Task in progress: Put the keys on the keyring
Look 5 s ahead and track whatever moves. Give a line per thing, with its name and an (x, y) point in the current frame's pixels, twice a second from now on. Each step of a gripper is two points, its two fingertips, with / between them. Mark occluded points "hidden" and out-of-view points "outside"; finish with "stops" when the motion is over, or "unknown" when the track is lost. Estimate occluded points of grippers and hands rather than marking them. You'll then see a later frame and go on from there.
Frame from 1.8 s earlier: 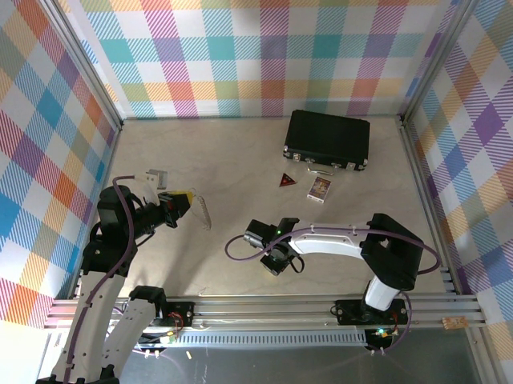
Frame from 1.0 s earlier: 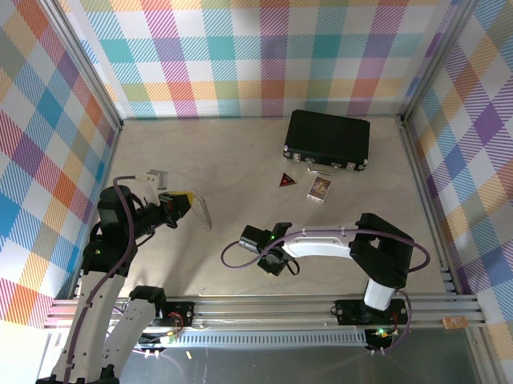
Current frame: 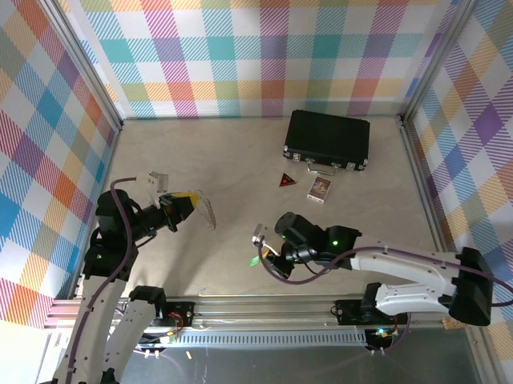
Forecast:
large metal keyring with small rings: (206, 210) (230, 237) (255, 253) (259, 252) stops
key with green tag: (256, 260) (265, 238) (279, 244) (273, 247) (267, 247) (265, 248) stops
robot's left gripper: (196, 195)/(196, 195) (221, 214)/(221, 215) (255, 242)/(255, 243) stops
robot's right gripper: (263, 260)/(263, 259) (266, 234)/(266, 234) (286, 242)/(286, 242) (277, 245)/(278, 244) (269, 242)/(269, 242) stops

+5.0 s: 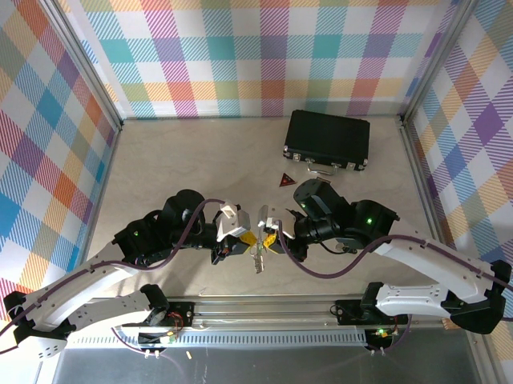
large metal keyring with small rings: (259, 251) (258, 252) (258, 252) (258, 252) (257, 252) (257, 253) (256, 253) (253, 252) (241, 249) (230, 245) (223, 241)
key with green tag: (263, 248) (264, 247) (263, 247) (263, 247) (262, 249) (262, 252) (262, 250) (262, 246) hidden (275, 253) (268, 254)
robot's left gripper: (256, 241)/(256, 242) (255, 241)/(256, 242) (255, 241)/(256, 242) (255, 241)/(256, 242) (255, 242)/(255, 243) (255, 242)/(255, 243) (254, 242)/(255, 242) (254, 241)/(254, 241) (237, 235)/(238, 236) (224, 229)/(224, 230) (217, 225)/(217, 226)
robot's right gripper: (266, 244)/(266, 244) (267, 243)/(267, 243) (268, 243)/(268, 243) (267, 243)/(267, 243) (266, 243)/(266, 242) (264, 246)/(264, 246) (266, 245)/(266, 244) (267, 242)/(268, 241) (287, 246)/(288, 246) (284, 251)/(284, 251) (277, 250)/(277, 250)

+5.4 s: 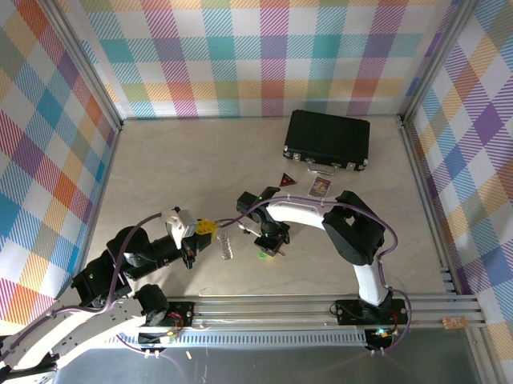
large metal keyring with small rings: (224, 242) (223, 241) (225, 243) (225, 244) (226, 244) (226, 244) (232, 247) (242, 251) (249, 254) (251, 257) (252, 259)
key with green tag: (265, 254) (265, 255) (265, 255) (265, 255) (265, 255) (264, 255) (264, 245) (265, 239) (264, 248) (261, 249) (259, 248)
robot's left gripper: (217, 225)/(217, 226) (219, 227)/(219, 228) (220, 227)/(220, 228) (220, 229)/(221, 229) (220, 229)/(220, 229) (220, 229)/(220, 229) (222, 230)/(223, 231) (241, 237)/(241, 237) (246, 244)/(246, 244) stops
robot's right gripper: (273, 253)/(276, 248) (270, 251)/(279, 242) (270, 254)/(276, 244) (269, 255)/(274, 246) (272, 254)/(274, 249) (273, 251)/(274, 251) (269, 241)/(269, 241) (265, 235)/(265, 235) (268, 246)/(268, 245) (264, 248)/(265, 248) (261, 245)/(261, 244)

